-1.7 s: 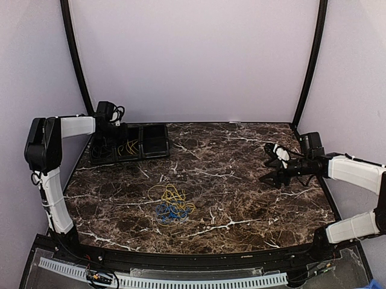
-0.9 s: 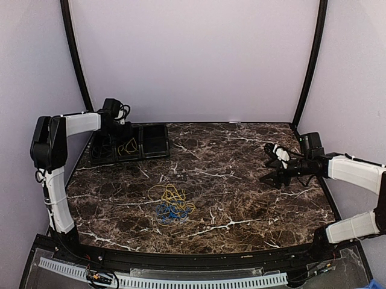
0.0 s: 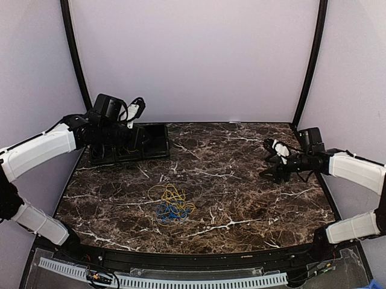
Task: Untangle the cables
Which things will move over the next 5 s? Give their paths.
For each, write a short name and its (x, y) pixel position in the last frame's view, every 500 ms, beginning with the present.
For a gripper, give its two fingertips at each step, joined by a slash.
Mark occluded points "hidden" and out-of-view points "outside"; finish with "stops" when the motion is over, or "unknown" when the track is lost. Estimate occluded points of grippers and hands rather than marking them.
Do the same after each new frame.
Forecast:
yellow cable: (169, 200) (169, 200) (169, 200) (169, 200) (169, 200) (167, 198) (128, 141) (80, 103) (112, 113) (126, 125) (126, 130)
yellow cable: (176, 199) (176, 199) (176, 199) (176, 200) (176, 202) hidden hidden hidden (183, 197) (185, 194) (185, 194)
yellow cable: (181, 204) (181, 204) (181, 204) (181, 204) (182, 205) hidden hidden hidden (187, 201) (192, 198) (192, 198)
blue cable: (169, 212) (169, 212) (169, 212) (169, 212) (169, 213) (171, 214) (171, 213) (173, 213) (180, 210) stops
blue cable: (174, 213) (174, 213) (174, 213) (174, 213) (174, 214) (176, 215) (176, 214) (177, 214) (183, 211) (186, 208) (186, 208)
robot's left gripper: (143, 137)/(151, 139) (144, 179)/(155, 181) (149, 190)/(157, 191) (144, 184)/(154, 185) (149, 194)/(157, 194) (150, 182)/(151, 182) (103, 94)/(104, 94) (68, 61)/(68, 61) (88, 73)/(89, 73) (104, 86)/(105, 86) (106, 93)/(107, 93)
robot's right gripper: (260, 174)/(265, 160) (220, 167)/(222, 150) (184, 189)/(184, 173) (174, 207)/(171, 189) (167, 211)/(164, 193) (177, 221)/(176, 213) (177, 217)/(177, 215) (179, 218)/(178, 214) (185, 206)/(184, 190) (216, 176)/(219, 161) (253, 166)/(259, 155)

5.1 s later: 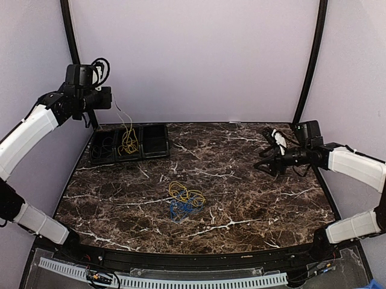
yellow cable: (127, 132) (127, 136) (132, 140) (134, 143) (133, 147) (130, 151) (129, 147) stops
robot's left gripper: (106, 96)/(107, 96) (109, 102)/(109, 102) (117, 108)/(117, 108) (119, 121)/(119, 121) (123, 136)/(123, 136) (123, 141)/(126, 141) (113, 129)/(123, 128) (122, 142)/(132, 142) (129, 148)/(130, 148) (128, 137)/(129, 137) (127, 140)/(128, 140)
robot's right gripper: (255, 166)/(260, 155) (255, 166)/(260, 154) (255, 166)/(260, 154) (254, 169)/(259, 157) (254, 170)/(259, 157) (254, 170)/(259, 158) (254, 172)/(259, 160) stops

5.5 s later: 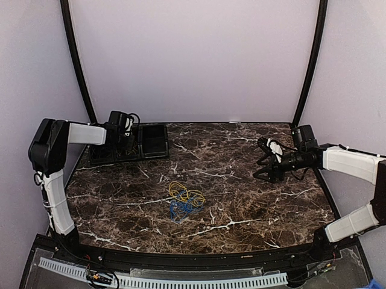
yellow cable: (185, 194) (185, 194) (185, 194) (185, 194) (185, 194) (185, 194) (186, 192) (190, 189) (190, 187) (185, 181) (174, 169)
yellow cable: (192, 198) (192, 198) (192, 198) (192, 198) (192, 198) (191, 198) (192, 197) (194, 196) (194, 195) (190, 193) (185, 193)
robot's left gripper: (127, 142)/(128, 142) (117, 129)/(127, 130) (123, 128)/(133, 129) (160, 164)/(168, 170) (171, 180)/(178, 185) (160, 180)/(169, 183) (162, 171)/(171, 175) (177, 170)/(183, 175) (188, 181)/(190, 183) (185, 171)/(186, 171) (178, 157)/(178, 157)
robot's right gripper: (254, 175)/(258, 163) (254, 175)/(258, 163) (254, 175)/(258, 163) (254, 176)/(257, 164) (237, 179)/(239, 168) (201, 197)/(202, 188) (199, 193)/(199, 193) (198, 179)/(198, 179) (198, 176)/(198, 175) (189, 179)/(190, 170) (178, 191)/(179, 190)

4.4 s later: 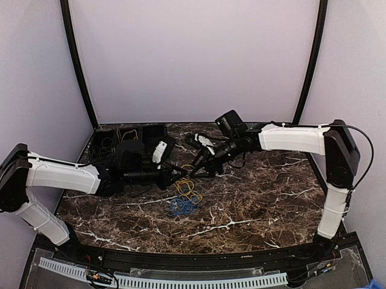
yellow cable: (186, 182) (178, 177) (145, 112) (130, 97) (89, 67) (83, 69) (126, 104) (138, 150) (136, 145) (112, 124) (90, 114)
yellow cable: (191, 193) (186, 192) (183, 199) (181, 199) (179, 197) (186, 188) (230, 175) (232, 179) (232, 178) hidden hidden
blue cable: (182, 205) (182, 205) (173, 190) (156, 184) (129, 157) (134, 146) (179, 150) (180, 179) (180, 180) (194, 178) (206, 181)
blue cable: (185, 206) (185, 205) (180, 212) (176, 212) (170, 206) (172, 197) (211, 185) (213, 188) (214, 188) (223, 184) (230, 182)
robot's left gripper: (186, 172)/(186, 173) (179, 161)/(179, 162) (148, 67)/(149, 67) (123, 34)/(123, 34) outside outside (97, 37)/(98, 37) (138, 130)/(138, 131) (123, 113)/(124, 113) (40, 38)/(40, 37) (83, 52)/(84, 52)
robot's right gripper: (190, 177)/(191, 168) (179, 189)/(179, 188) (180, 197)/(181, 196) (181, 197)/(182, 195) (182, 195)/(183, 192) (190, 185)/(191, 184) (235, 173)/(237, 171) (204, 187)/(205, 177) (198, 188)/(199, 188) (211, 182)/(211, 182) (215, 184)/(219, 174)

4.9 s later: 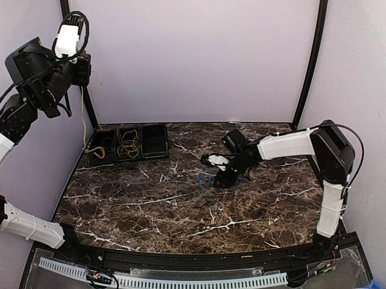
yellow cable: (89, 116) (94, 105) (122, 121) (124, 133) (124, 132) (127, 139) (129, 146) (129, 150) (129, 148) (129, 147) hidden
robot's left gripper: (85, 52)/(85, 52) (105, 69)/(106, 69) (116, 84)/(116, 84) (125, 94)/(126, 94) (124, 95)/(124, 95) (132, 115)/(132, 115) (133, 137)/(134, 137) (133, 142)/(133, 142) (123, 132)/(133, 131) (143, 116)/(153, 117) (185, 149)/(194, 154)
robot's right gripper: (214, 186)/(218, 178) (226, 166)/(231, 150) (246, 179)/(253, 164) (250, 174)/(257, 159) (250, 175)/(257, 160) (249, 176)/(256, 161) (249, 177)/(256, 163) (249, 177)/(256, 163) (251, 168)/(259, 156) (251, 160)/(257, 154) (251, 171)/(256, 165)

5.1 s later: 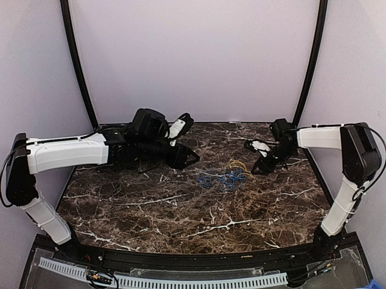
yellow cable: (241, 169) (242, 167) (245, 163) (244, 158) (240, 152) (243, 151) (252, 152) (244, 148) (225, 156) (182, 112) (133, 117)
robot's left gripper: (190, 153)/(198, 158) (191, 154)/(199, 158) (196, 150)/(206, 156) (220, 148)/(229, 161) (233, 160)/(241, 171) (243, 163)/(245, 166) (249, 187)/(249, 188) (228, 210)/(228, 210) (205, 159)/(205, 160) (166, 80)/(167, 81) (137, 60)/(137, 60)
robot's right gripper: (252, 173)/(257, 166) (249, 177)/(253, 171) (251, 174)/(251, 174) (250, 145)/(250, 144) (248, 140)/(248, 140) (250, 139)/(250, 139) (257, 99)/(257, 98) (256, 92)/(256, 92) (250, 130)/(250, 126) (251, 159)/(252, 152) (251, 172)/(253, 163)

